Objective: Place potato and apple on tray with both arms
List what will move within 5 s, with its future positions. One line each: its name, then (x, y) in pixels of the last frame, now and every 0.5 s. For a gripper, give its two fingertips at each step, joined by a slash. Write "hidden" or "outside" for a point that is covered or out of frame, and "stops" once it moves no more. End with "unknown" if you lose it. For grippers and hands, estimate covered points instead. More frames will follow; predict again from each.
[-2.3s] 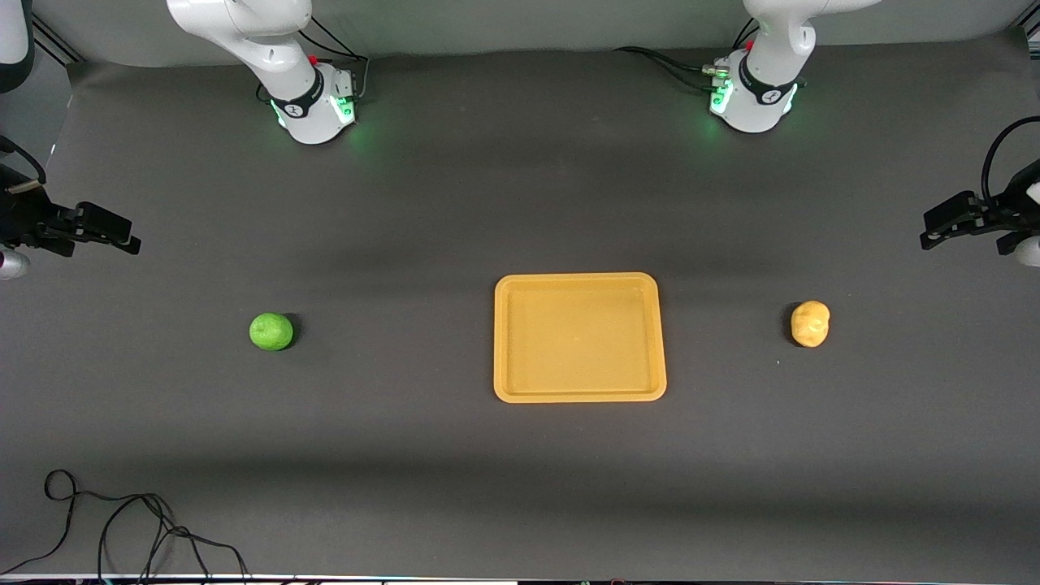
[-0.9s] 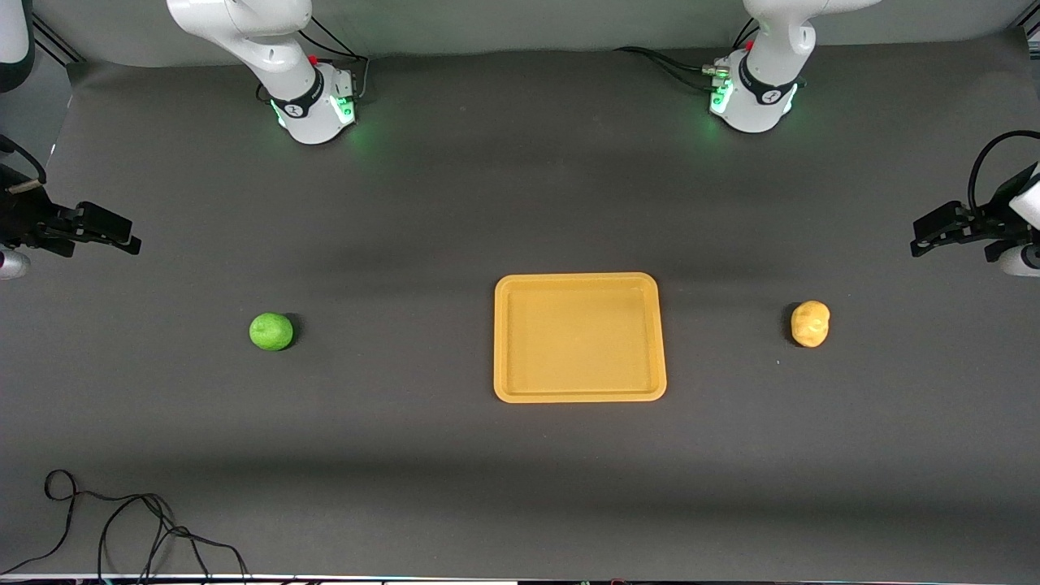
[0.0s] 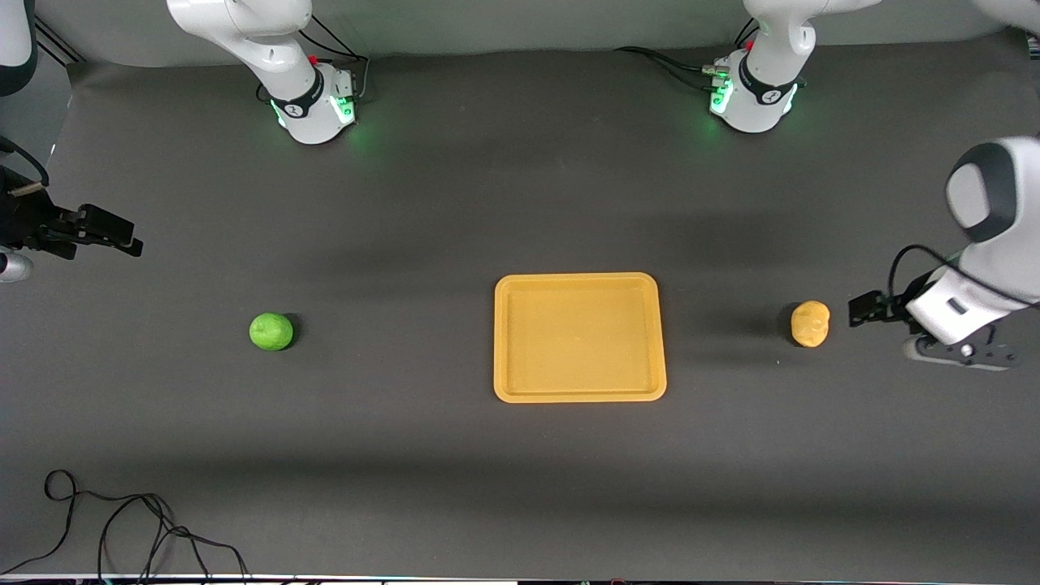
yellow potato: (811, 323) (811, 323) (811, 323) (798, 321) (745, 313) (696, 309) (661, 316) (626, 323) (608, 327) stops
robot's left gripper: (853, 323)/(909, 329) (818, 335)/(867, 341) (796, 335)/(840, 341) (794, 328)/(830, 335) (785, 330)/(815, 334) (661, 309)/(692, 305) (611, 326)/(639, 318) (591, 337)/(618, 328) (596, 340)/(623, 330) (594, 342)/(633, 329) (636, 332)/(682, 322)

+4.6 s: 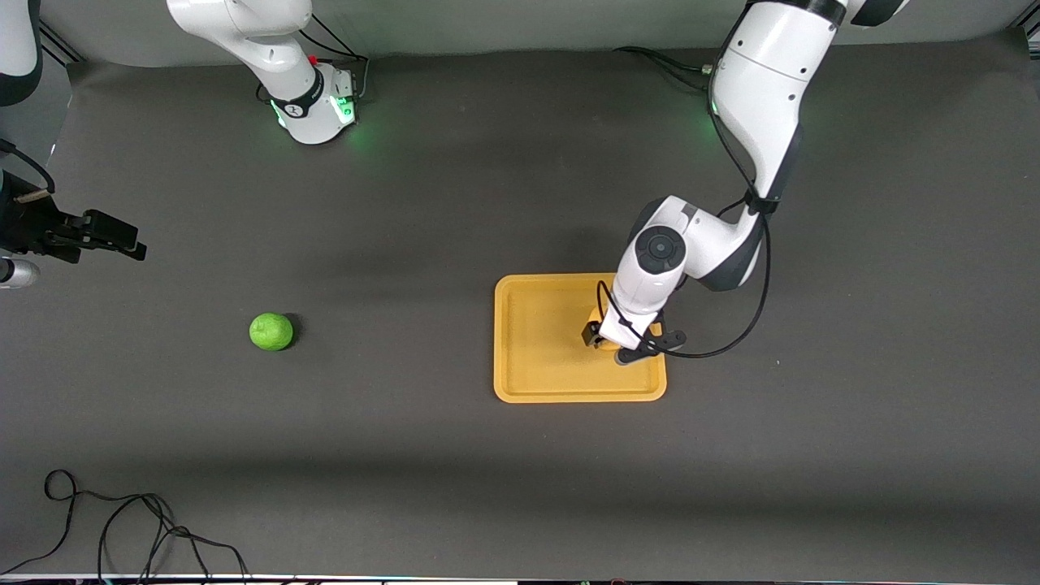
green apple: (271, 332) (271, 332) (271, 332) (271, 332) (271, 332) (256, 332) (220, 332) (181, 332) (326, 329) (517, 308) (556, 307)
robot's left gripper: (597, 344)/(636, 330) (655, 321)/(704, 313) (805, 263)/(867, 265) (894, 223)/(958, 225) (906, 214)/(972, 215) stops
robot's right gripper: (81, 257)/(142, 254) (83, 260)/(144, 258) (160, 310)/(214, 305) (221, 333)/(266, 330) (241, 337)/(283, 334) (249, 336)/(283, 333) (234, 339)/(267, 335) (155, 339)/(198, 332) (300, 337)/(345, 333) (487, 317)/(527, 320) (534, 317)/(570, 321)

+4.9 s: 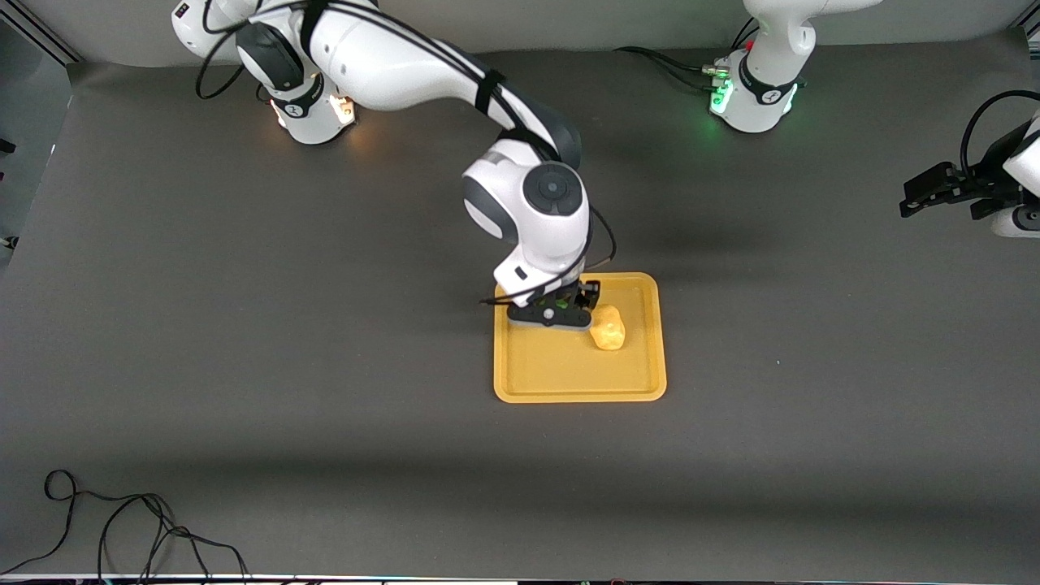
green apple: (557, 302) (550, 327) (548, 338) stops
robot's left gripper: (906, 211)/(972, 213) (905, 211)/(971, 213) (905, 211)/(971, 213) (904, 211)/(972, 213) (903, 212)/(970, 215) (902, 213)/(970, 215) (907, 215)/(974, 218) (912, 215)/(981, 220) (922, 219)/(993, 226) stops
robot's right gripper: (536, 308)/(573, 312) (531, 338)/(565, 341) (528, 340)/(561, 343) (524, 340)/(567, 344) (507, 321)/(558, 328) (370, 307)/(433, 307) (192, 262)/(260, 256) (91, 254)/(156, 255) (73, 256)/(137, 258) stops

